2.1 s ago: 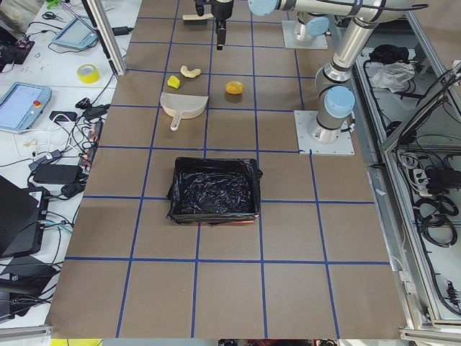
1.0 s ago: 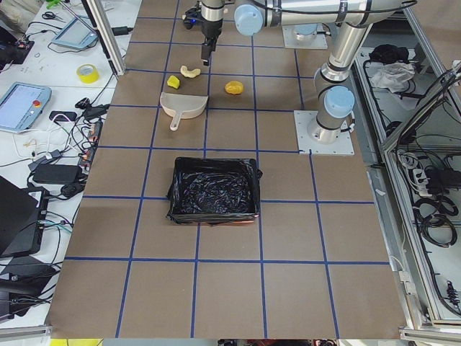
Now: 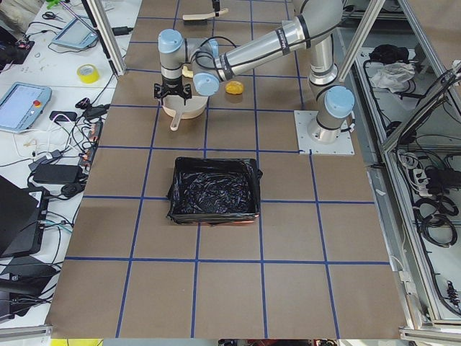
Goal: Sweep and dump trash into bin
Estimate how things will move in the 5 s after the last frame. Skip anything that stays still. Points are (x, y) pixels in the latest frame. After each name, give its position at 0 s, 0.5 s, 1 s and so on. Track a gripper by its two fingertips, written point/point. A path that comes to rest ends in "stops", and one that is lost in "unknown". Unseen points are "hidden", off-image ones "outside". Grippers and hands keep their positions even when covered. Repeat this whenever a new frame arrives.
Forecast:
hand brush with black bristles: (202, 17) (202, 17) (202, 17) (202, 17) (201, 18) (198, 24) (196, 31) (193, 39) (191, 50) (189, 62) (189, 73)
robot's left gripper: (163, 105)/(183, 105) (162, 117)/(181, 119) (163, 123)/(182, 125) (166, 123)/(181, 124) (171, 123)/(183, 123) stops
robot's right gripper: (216, 20)/(214, 12) (217, 19)/(215, 12) (218, 20)/(216, 14) (218, 20)/(217, 16) (217, 19)/(217, 17) (215, 15)/(215, 13) (213, 27)/(213, 25) (210, 44)/(211, 42) (205, 58)/(206, 55) (204, 66)/(205, 63) (201, 76)/(202, 73)

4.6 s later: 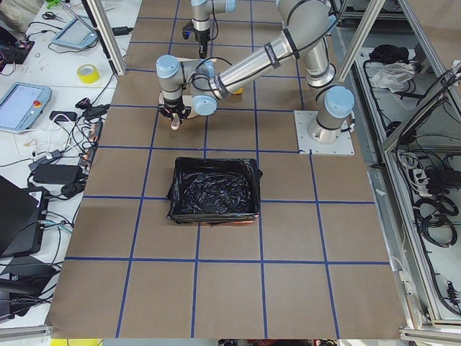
beige dustpan: (181, 105) (181, 105) (181, 105) (181, 104) (181, 103) (185, 103) (199, 104) (213, 104) (225, 105) (230, 107) (231, 107)
hand brush with black bristles: (189, 63) (189, 74) (189, 85) (190, 83) (191, 78) (196, 74) (210, 69) (224, 65) (234, 62) hidden hidden
curved croissant piece: hidden hidden (190, 92) (191, 92) (191, 92) (196, 92) (210, 93) (224, 94) (236, 95) (242, 97) (242, 99)
robot's left gripper: (174, 122)/(181, 123) (174, 122)/(181, 122) (174, 121)/(180, 121) (173, 121)/(180, 121) (173, 121)/(180, 121) (175, 120)/(182, 121) (192, 121)/(199, 121) (208, 122)/(215, 122) (220, 123)/(227, 123) (226, 124)/(232, 125) (226, 125)/(233, 125)
robot's right gripper: (204, 66)/(205, 64) (201, 77)/(202, 75) (202, 87)/(204, 85) (208, 93)/(209, 91) (208, 94)/(209, 92) (208, 79)/(209, 76) (217, 55)/(218, 53) (240, 52)/(240, 49) (252, 66)/(253, 63) (260, 78)/(260, 75) (258, 88)/(259, 86)

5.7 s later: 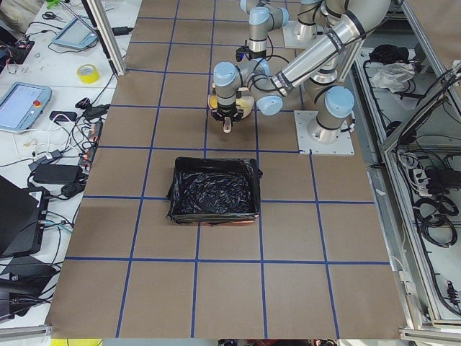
beige dustpan: (230, 107) (226, 107) (220, 109) (211, 114) (207, 129) (211, 158) (215, 183) (219, 184) (219, 182) (204, 172) (176, 145)
hand brush with black bristles: (242, 89) (223, 67) (207, 45) (197, 23) (191, 10) (193, 10) (195, 10) (196, 11) stops
yellow sponge piece: hidden hidden hidden hidden (206, 130) (213, 158) (218, 180) hidden hidden (205, 191) (207, 199)
curved croissant piece: (240, 102) hidden hidden hidden hidden hidden (226, 172) hidden hidden (228, 190) (228, 190)
orange potato-like lump: (218, 101) (213, 101) (206, 104) (196, 110) (191, 124) (197, 152) (203, 175) (212, 174) (220, 173) hidden hidden
robot's left gripper: (225, 125)/(232, 125) (221, 125)/(228, 125) (215, 125)/(222, 125) (207, 131)/(214, 130) (214, 152)/(222, 150) (223, 178)/(232, 175) (234, 204)/(244, 201) (232, 205)/(242, 202) (212, 180)/(223, 178) (186, 167)/(198, 167) (147, 147)/(157, 152)
robot's right gripper: (256, 92)/(257, 90) (243, 78)/(244, 75) (224, 47)/(224, 44) (209, 18)/(209, 16) (207, 11)/(207, 9) (209, 11)/(210, 9) (211, 13)/(211, 11) (212, 15)/(212, 13) stops

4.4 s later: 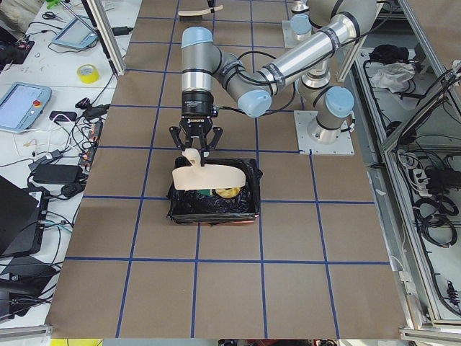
beige dustpan: (207, 175) (179, 148) (151, 121) (145, 107) (159, 104) (174, 102) (177, 103) (179, 104) stops
yellow sponge piece: (205, 190) (207, 198) (209, 206) (210, 210) stops
robot's left gripper: (190, 168)/(202, 168) (153, 152)/(163, 156) (125, 121)/(133, 128) (137, 107)/(145, 111) (157, 112)/(164, 113) (168, 121)/(175, 121) (171, 121)/(178, 121) (172, 121)/(179, 122) (172, 121)/(181, 122) (167, 101)/(186, 102) (184, 71)/(205, 67)
robot's right gripper: (212, 16)/(212, 14) (212, 17)/(213, 15) (212, 18)/(213, 15) (211, 18)/(212, 13) (207, 8)/(208, 1) (209, 0)/outside outside outside outside outside outside

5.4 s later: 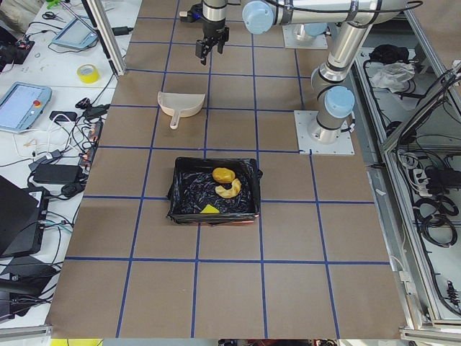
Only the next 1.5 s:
robot's left gripper: (204, 65)/(219, 54) (212, 64)/(215, 49) (215, 56)/(216, 42) (217, 55)/(217, 40)

